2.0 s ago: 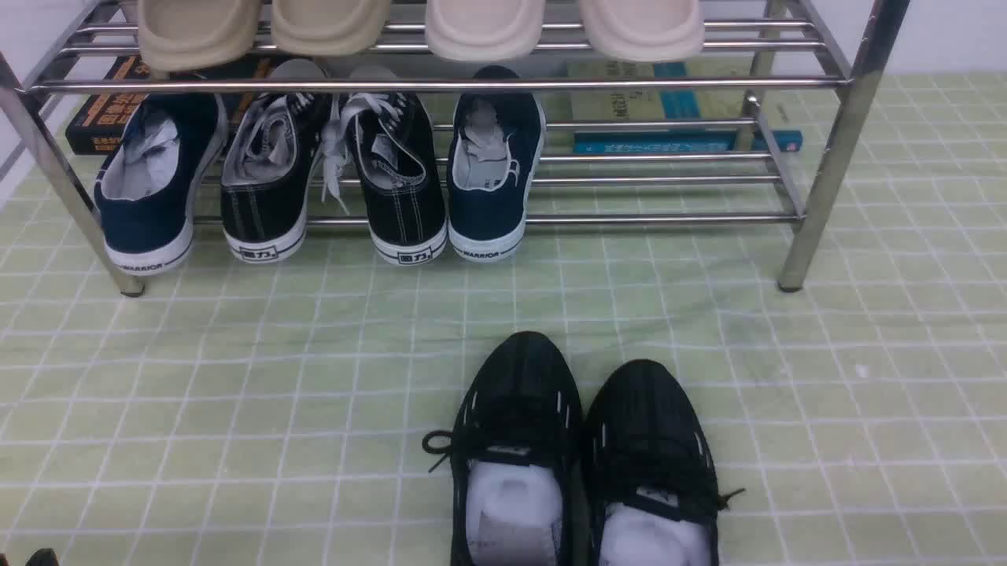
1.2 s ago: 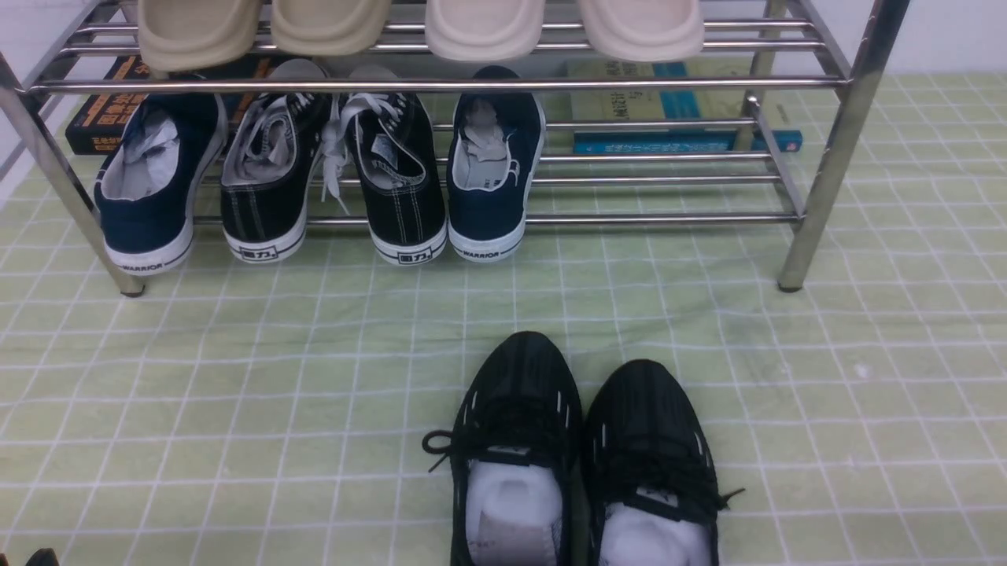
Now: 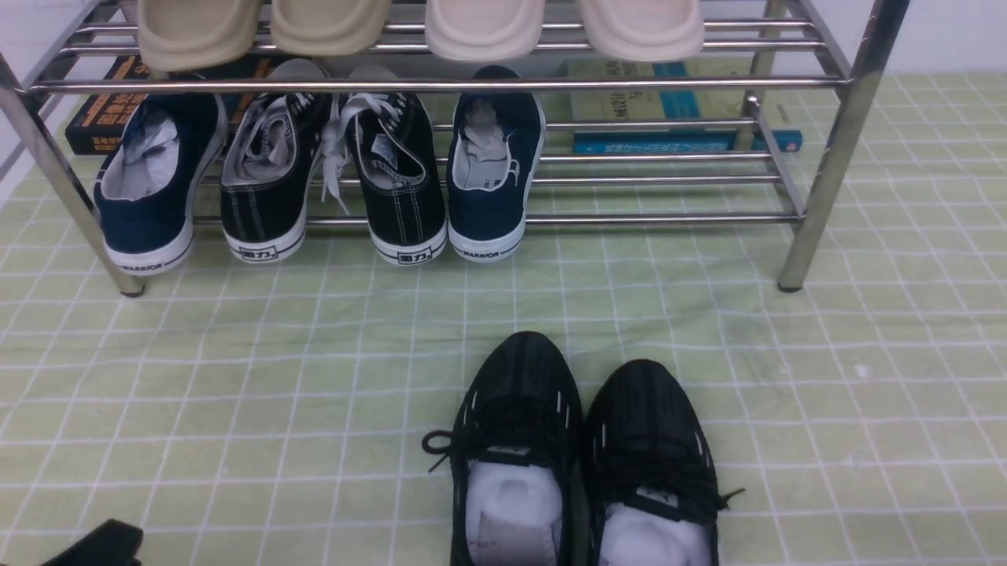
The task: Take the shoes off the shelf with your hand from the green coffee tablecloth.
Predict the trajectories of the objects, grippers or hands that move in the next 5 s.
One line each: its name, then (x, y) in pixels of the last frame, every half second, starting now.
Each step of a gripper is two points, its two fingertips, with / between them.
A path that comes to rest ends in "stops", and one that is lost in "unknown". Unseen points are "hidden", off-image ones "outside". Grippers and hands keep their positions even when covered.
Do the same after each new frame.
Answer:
black canvas sneaker with white laces: (275, 165) (275, 165) (275, 165) (275, 165) (275, 165) (273, 171) (246, 193) (187, 215) (210, 317) (232, 418) (245, 457)
robot's left gripper: outside/(122, 542) (32, 446)/(32, 444) (80, 291)/(90, 286) (137, 185)/(195, 163) (196, 177)/(249, 163) (230, 192)/(247, 188) (191, 181)/(192, 181) (95, 187)/(97, 187) (130, 451)/(132, 451) (156, 483)/(158, 482) (154, 502)/(166, 496)

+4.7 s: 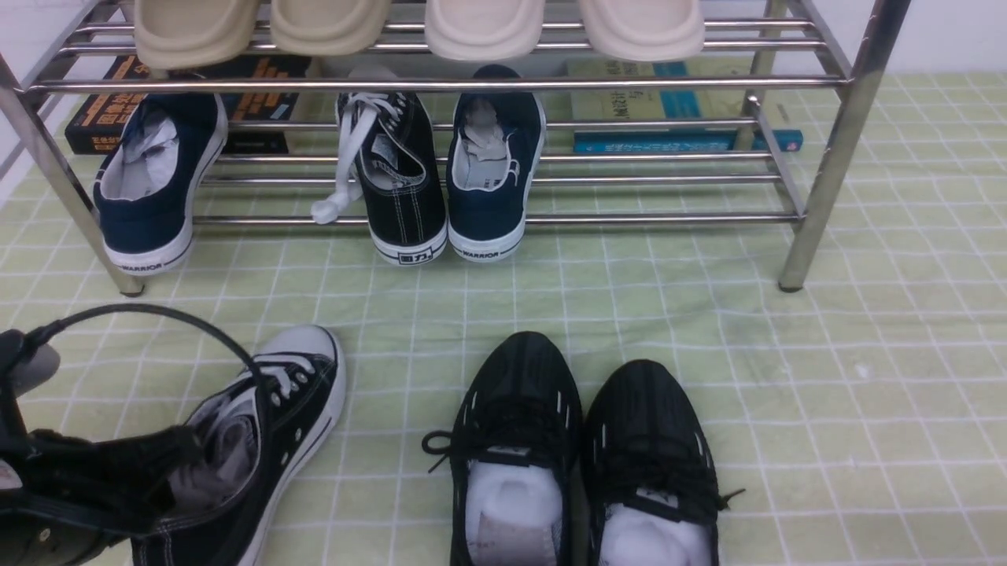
black canvas sneaker with white laces: (393, 168) (393, 168) (393, 168) (393, 168) (393, 168) (393, 168) (390, 172) (371, 193) (347, 242) (341, 338) (340, 421)
robot's left gripper: (157, 493)/(159, 492) (141, 526)/(181, 504) (105, 402)/(148, 380) (145, 312)/(151, 310) (284, 207)/(337, 185) (328, 195)/(373, 170) (354, 196)/(378, 180) (350, 201)/(351, 201) (286, 231)/(288, 231) (342, 409)/(344, 409) (288, 417)/(289, 417)

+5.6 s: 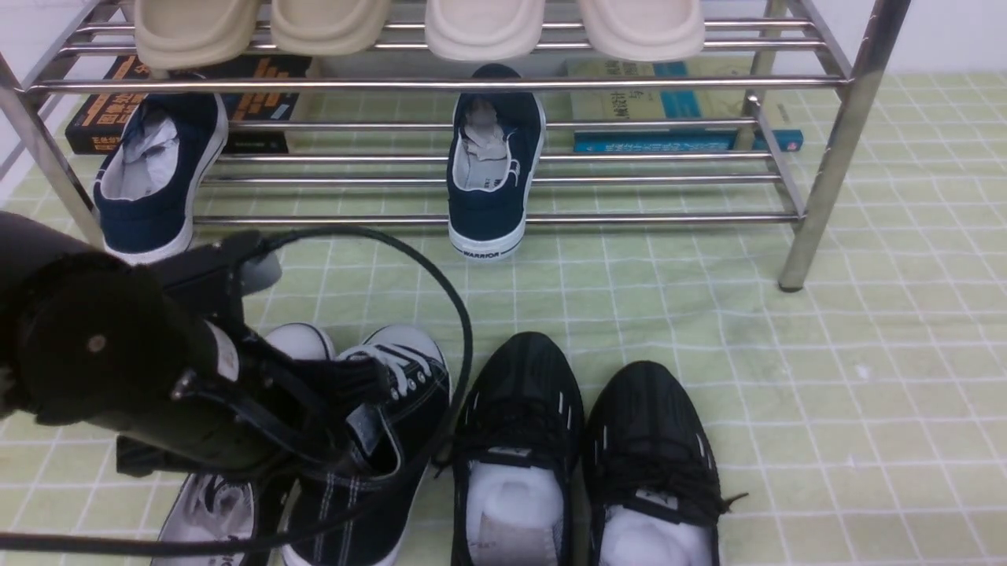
robot's left gripper: (318, 447)/(320, 446) (306, 470)/(341, 461) (136, 408)/(148, 409) (114, 521)/(114, 521) (144, 540)/(145, 540) outside outside outside outside outside outside

